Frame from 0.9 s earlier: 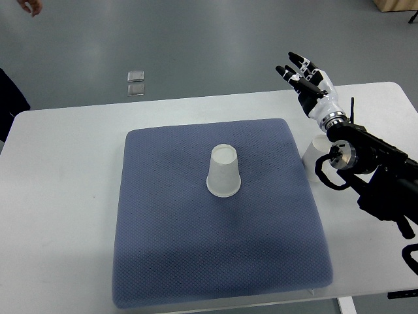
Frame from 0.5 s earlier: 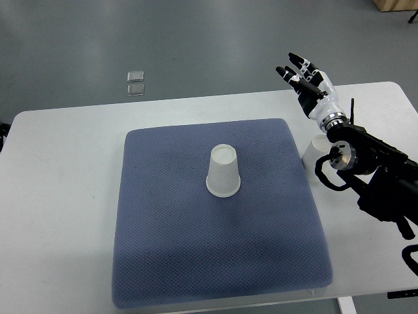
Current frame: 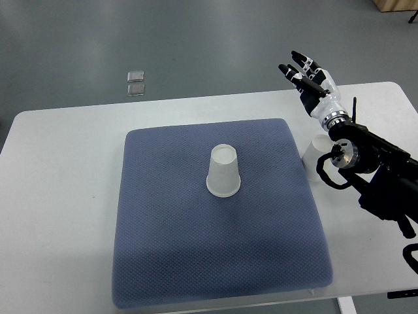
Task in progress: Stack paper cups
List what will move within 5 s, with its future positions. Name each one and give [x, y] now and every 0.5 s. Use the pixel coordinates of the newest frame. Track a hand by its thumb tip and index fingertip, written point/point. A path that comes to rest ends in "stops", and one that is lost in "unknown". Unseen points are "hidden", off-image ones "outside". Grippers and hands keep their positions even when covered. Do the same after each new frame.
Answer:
white paper cup: [318, 158] [318, 158] [318, 158] [318, 158] [318, 158] [318, 158] [318, 158] [318, 158] [318, 158] [320, 159] [313, 141]
black and white robot hand: [279, 66]/[292, 52] [280, 60]/[293, 44] [307, 61]/[312, 33] [353, 98]/[338, 67] [350, 137]/[325, 115] [334, 153]/[309, 134] [328, 163]/[304, 147] [328, 168]/[305, 153] [325, 165]/[305, 154] [322, 163]/[306, 153] [316, 144]/[299, 135]

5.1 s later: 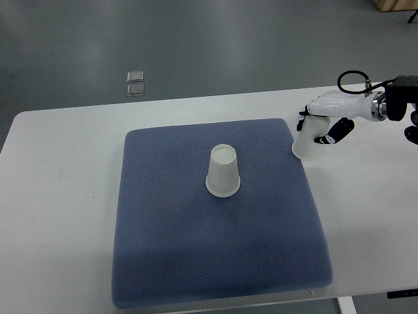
white paper cup: [311, 137] [286, 114] [255, 119] [233, 130] [225, 139] [225, 149] [223, 167] stops
black and white robot hand: [315, 140]/[298, 130] [291, 117]/[272, 108] [261, 121]/[240, 112] [239, 132]/[218, 122] [231, 141]/[210, 132] [232, 147]/[210, 136] [234, 153]/[208, 139] [232, 110]/[207, 86] [227, 50]/[230, 22] [259, 59]/[267, 40] [278, 61]/[291, 47]

